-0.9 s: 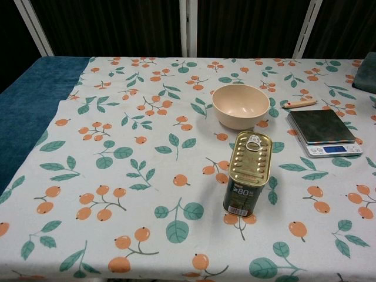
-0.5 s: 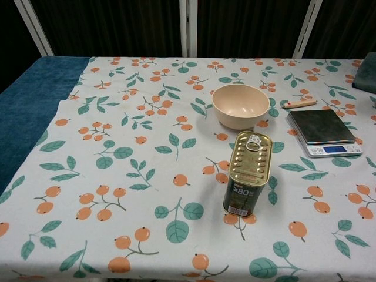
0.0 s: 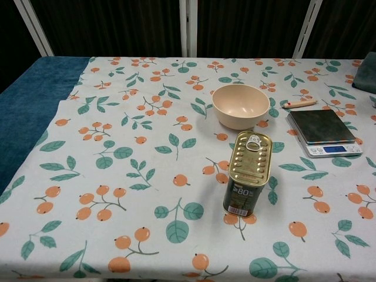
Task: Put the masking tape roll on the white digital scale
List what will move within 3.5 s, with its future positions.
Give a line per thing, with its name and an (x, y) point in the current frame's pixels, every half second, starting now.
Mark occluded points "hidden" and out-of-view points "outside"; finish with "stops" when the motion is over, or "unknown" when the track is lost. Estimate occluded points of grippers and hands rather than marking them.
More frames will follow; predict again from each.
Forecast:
masking tape roll: hidden hidden hidden hidden (375, 123) (333, 113) (329, 119) (328, 122)

